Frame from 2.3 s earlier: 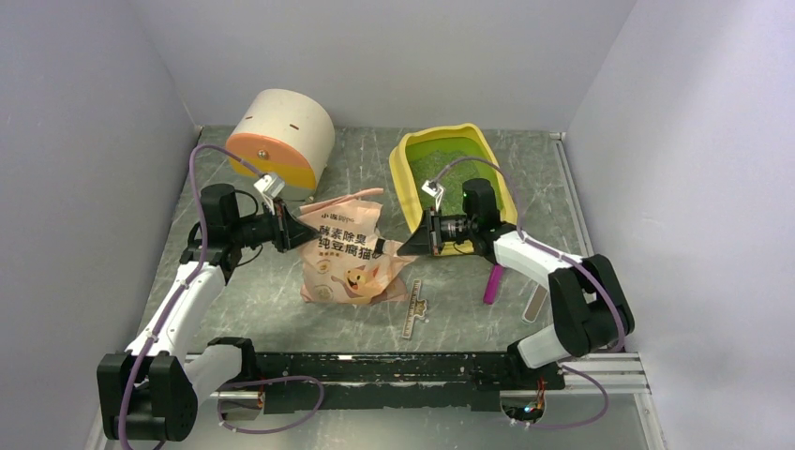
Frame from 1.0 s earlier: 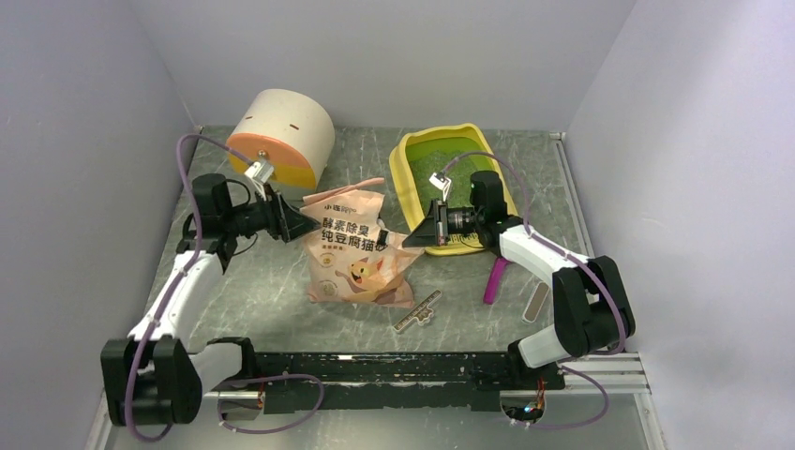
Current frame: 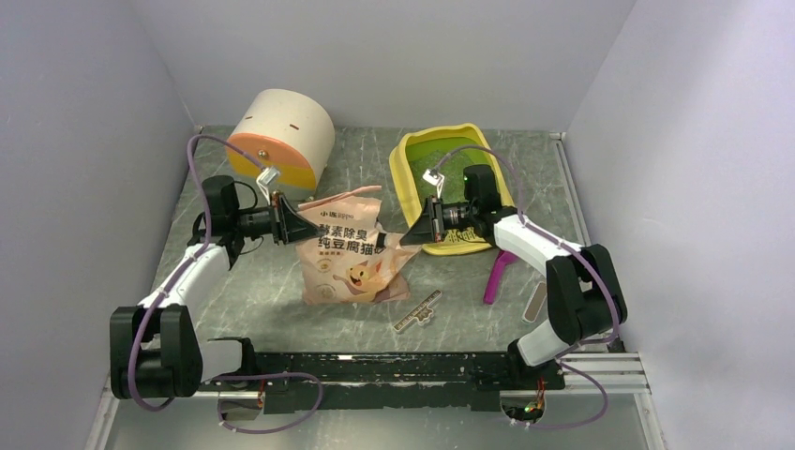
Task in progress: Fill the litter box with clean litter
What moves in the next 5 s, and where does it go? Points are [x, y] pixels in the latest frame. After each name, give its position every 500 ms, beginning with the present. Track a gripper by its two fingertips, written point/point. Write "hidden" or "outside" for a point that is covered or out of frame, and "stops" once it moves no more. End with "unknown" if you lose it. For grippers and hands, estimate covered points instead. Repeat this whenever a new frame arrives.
peach cat litter bag: [352, 250] [353, 252] [354, 254] [354, 259] [354, 258] [355, 254] [355, 253] [356, 263] [356, 271] stops
robot's left gripper: [323, 232]/[323, 232] [322, 239]/[323, 240] [321, 240]/[323, 242] [318, 235]/[321, 238] [293, 212]/[309, 223] [328, 218]/[339, 245] [353, 218]/[359, 251] [346, 236]/[347, 266] [341, 259]/[341, 260] stops
robot's right gripper: [400, 241]/[401, 240] [381, 230]/[384, 223] [361, 236]/[361, 236] [362, 248]/[364, 249] [364, 250]/[370, 251] [365, 239]/[375, 236] [365, 242]/[375, 238] [367, 251]/[375, 247] [372, 248]/[380, 240] [397, 260]/[404, 235] [387, 267]/[389, 240]

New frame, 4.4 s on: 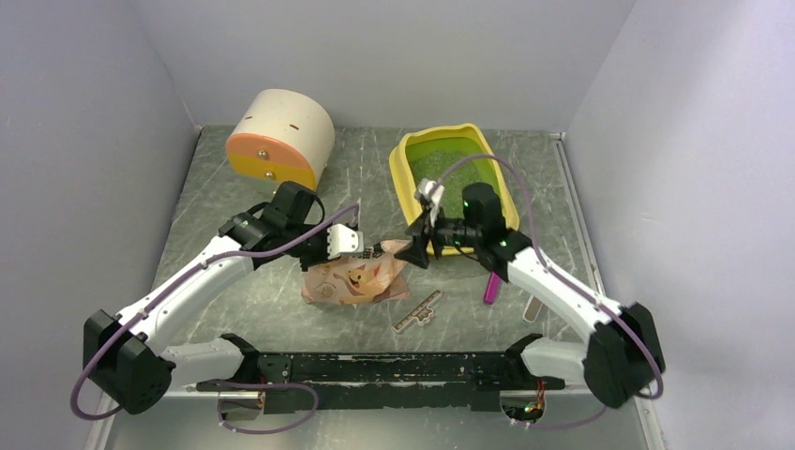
robot's left gripper: [339, 258]/[339, 258] [338, 260]/[338, 260] [337, 261]/[337, 262] [335, 242]/[337, 263] [361, 261]/[361, 262] [354, 259]/[354, 259] [355, 259]/[355, 259] [346, 254]/[346, 254] [349, 256]/[349, 256] [349, 255]/[351, 265] [350, 262]/[350, 262]
robot's right gripper: [394, 253]/[404, 232] [388, 266]/[390, 240] [390, 255]/[390, 253] [389, 263]/[389, 262] [386, 263]/[386, 262] [385, 275]/[386, 240] [378, 260]/[378, 260] [378, 274]/[378, 250] [359, 259]/[359, 254] [364, 270]/[364, 257] [360, 263]/[360, 262]

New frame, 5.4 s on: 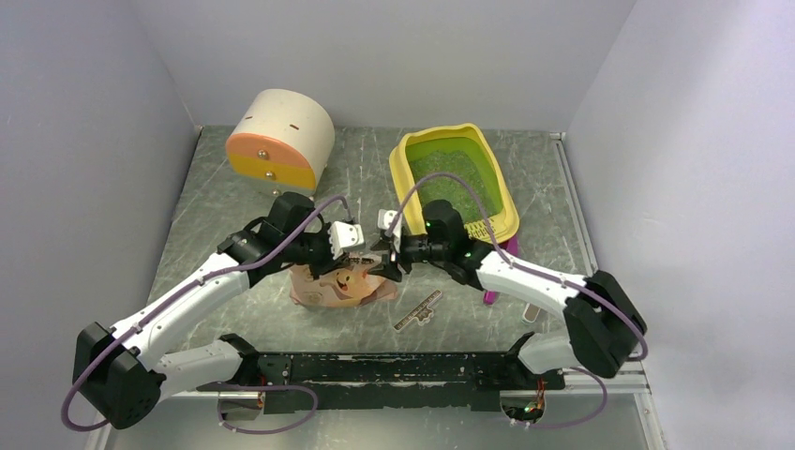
long metal bag clip: [419, 312] [419, 312] [419, 312] [419, 312] [419, 312] [419, 312] [420, 308] [415, 285] [400, 253] [389, 246] [379, 239]
robot's left gripper: [349, 260]/[349, 264] [348, 248]/[353, 269] [344, 230]/[354, 253] [340, 219]/[353, 243] [323, 197]/[349, 229] [315, 195]/[345, 223] [318, 196]/[347, 222] [332, 199]/[359, 222] [367, 209]/[389, 228] [386, 215]/[410, 231] [396, 218]/[403, 222]
robot's right gripper: [367, 270]/[370, 249] [396, 241]/[425, 222] [435, 270]/[455, 277] [430, 298]/[443, 307] [426, 311]/[433, 318] [426, 311]/[427, 312] [428, 309]/[429, 309] [426, 287]/[426, 287] [408, 254]/[409, 254] [399, 245]/[399, 245] [392, 240]/[393, 240]

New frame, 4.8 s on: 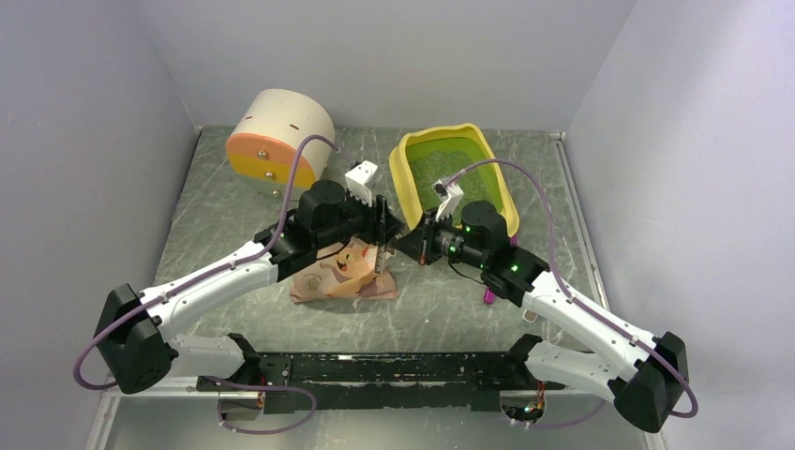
long metal bag clip: [383, 242] [373, 232] [364, 230] [360, 236] [359, 237] [360, 236] [361, 237] [368, 228] [392, 202] [388, 208] [374, 210]
robot's left gripper: [393, 217]/[405, 225] [387, 211]/[393, 213] [360, 197]/[366, 198] [361, 209]/[366, 209] [359, 207]/[363, 207] [361, 205]/[366, 205] [362, 204]/[367, 204] [350, 203]/[373, 205] [305, 189]/[340, 198] [296, 205]/[327, 206] [287, 193]/[319, 205]
robot's right gripper: [394, 242]/[394, 242] [384, 236]/[403, 228] [371, 231]/[391, 217] [359, 229]/[373, 215] [359, 230]/[366, 222] [361, 228]/[368, 220] [361, 228]/[368, 220] [366, 224]/[366, 223] [406, 188]/[406, 187] [396, 203]/[397, 202] [373, 204]/[373, 203]

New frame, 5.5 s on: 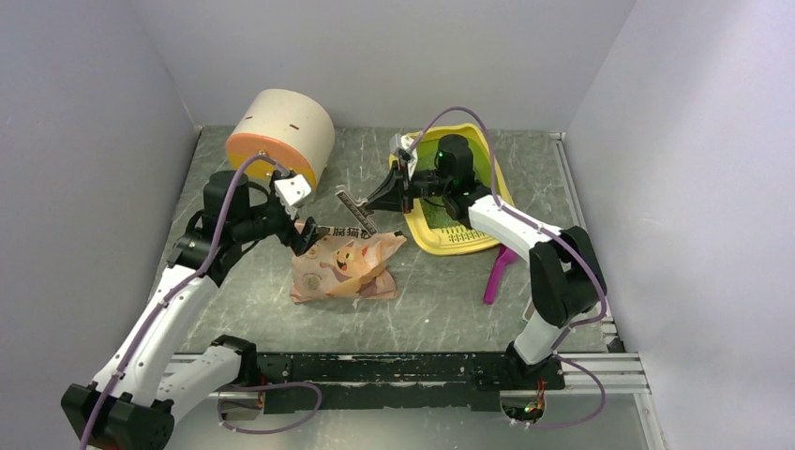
long metal bag clip: [358, 213] [360, 225] [366, 233] [371, 235] [368, 239] stops
robot's left gripper: [308, 199]/[328, 230] [321, 204]/[332, 236] [331, 220]/[336, 249] [333, 242]/[333, 245] [333, 237]/[333, 237] [334, 236]/[334, 236] [332, 234]/[334, 241] [325, 236]/[325, 236] stops
robot's right gripper: [364, 204]/[364, 203] [369, 219]/[369, 218] [372, 226]/[372, 225] [376, 227]/[376, 226] [373, 231]/[374, 230] [370, 233]/[370, 233] stops

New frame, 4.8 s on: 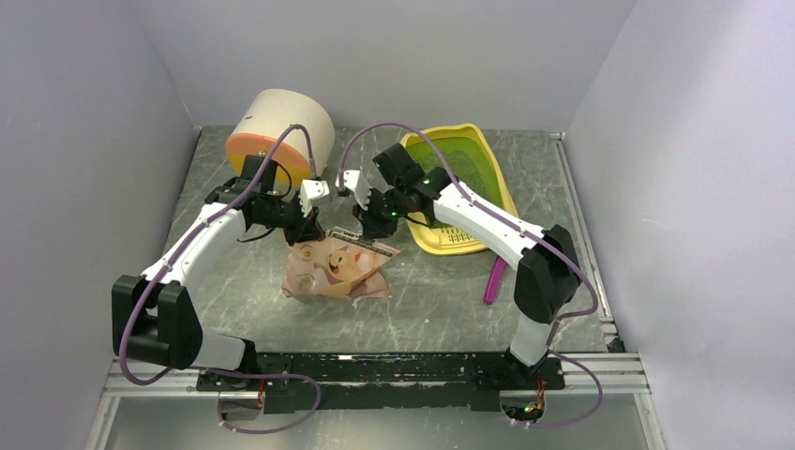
robot's right gripper: [365, 237]/[366, 233] [363, 239]/[365, 234] [367, 239]/[369, 231] [362, 237]/[364, 231] [366, 236]/[367, 233] [367, 237]/[367, 234] [365, 242]/[367, 235] [365, 238]/[367, 231] [366, 236]/[366, 234] [371, 240]/[377, 227] [402, 213]/[418, 199]

